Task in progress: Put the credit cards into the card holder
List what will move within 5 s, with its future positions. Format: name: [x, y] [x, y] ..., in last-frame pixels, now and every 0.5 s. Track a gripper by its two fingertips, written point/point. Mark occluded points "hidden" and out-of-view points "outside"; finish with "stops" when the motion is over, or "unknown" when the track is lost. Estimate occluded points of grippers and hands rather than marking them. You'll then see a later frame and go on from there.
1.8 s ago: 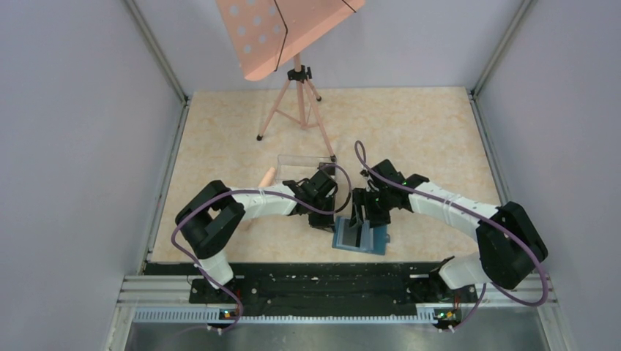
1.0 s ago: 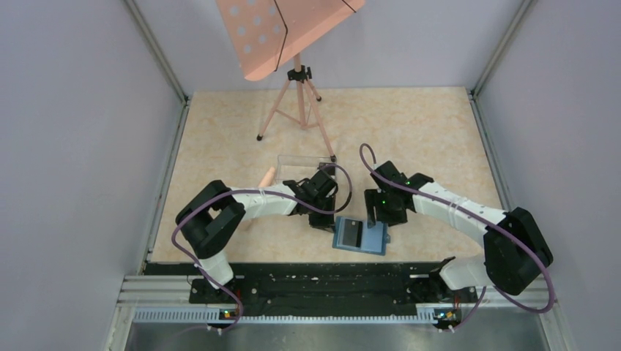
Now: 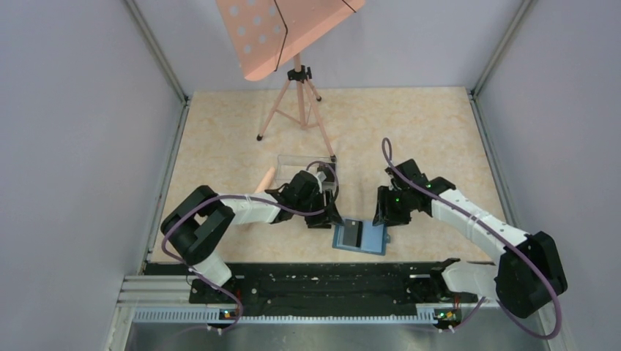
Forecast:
blue card holder: [360, 236] [363, 235] [366, 235] [369, 235] [369, 235] [368, 233] [367, 233] [367, 234] [361, 230] [356, 226] [345, 224]
robot's left gripper: [331, 226]/[343, 224] [336, 227]/[346, 224] [348, 222]/[355, 220] [353, 221]/[357, 220] [355, 225]/[360, 224] [354, 227]/[358, 227] [353, 227]/[355, 227] [349, 228]/[349, 228] [347, 222]/[347, 222] [343, 220]/[343, 220] [330, 216]/[330, 216]
robot's right gripper: [375, 223]/[385, 224] [369, 241]/[369, 241] [364, 239]/[364, 239] [364, 238]/[364, 238] [362, 236]/[362, 236] [360, 231]/[360, 231] [361, 228]/[366, 228] [355, 223]/[372, 224] [348, 226]/[366, 227] [352, 225]/[369, 226] [352, 230]/[369, 231]

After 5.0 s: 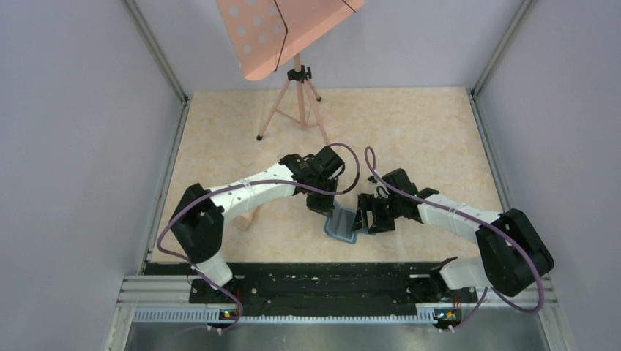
robot's left gripper: [330, 216]/[330, 216] [346, 226]/[357, 227] [345, 230]/[354, 228] [347, 226]/[347, 226] [349, 229]/[349, 229] [351, 229]/[352, 229] [355, 224]/[363, 223] [359, 223]/[363, 222] [358, 225]/[359, 225] [354, 225]/[354, 225] [347, 225]/[347, 225]
robot's right gripper: [351, 230]/[369, 231] [353, 229]/[370, 230] [363, 220]/[379, 224] [361, 219]/[369, 222] [358, 216]/[359, 217] stops

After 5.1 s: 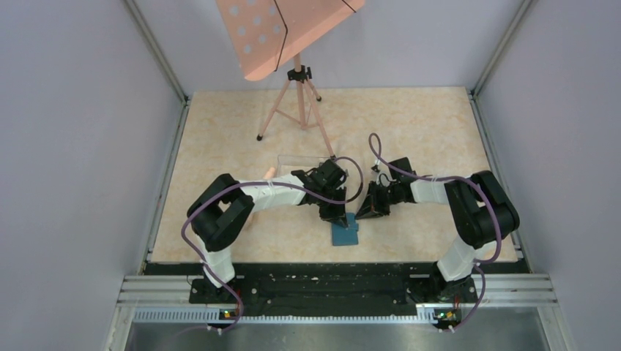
robot's right gripper: [356, 217]/[356, 217] [356, 217]/[356, 217] [353, 217]/[353, 218] [346, 219]/[347, 219] [345, 221]/[345, 221] [345, 221]/[345, 221] [345, 221]/[345, 221] [345, 221]/[345, 221] [344, 230]/[344, 230] stops

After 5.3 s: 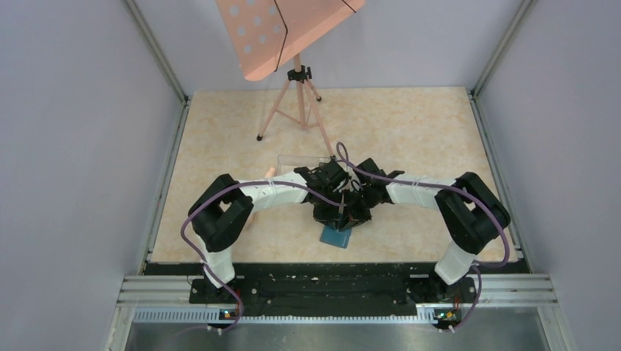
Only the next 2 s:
robot's left gripper: [335, 228]/[335, 228] [331, 228]/[338, 228] [318, 206]/[332, 203] [256, 178]/[275, 171] [220, 178]/[246, 172]
robot's right gripper: [340, 230]/[340, 230] [341, 229]/[341, 229] [340, 201]/[363, 200] [379, 178]/[406, 181] [407, 185]/[436, 188]

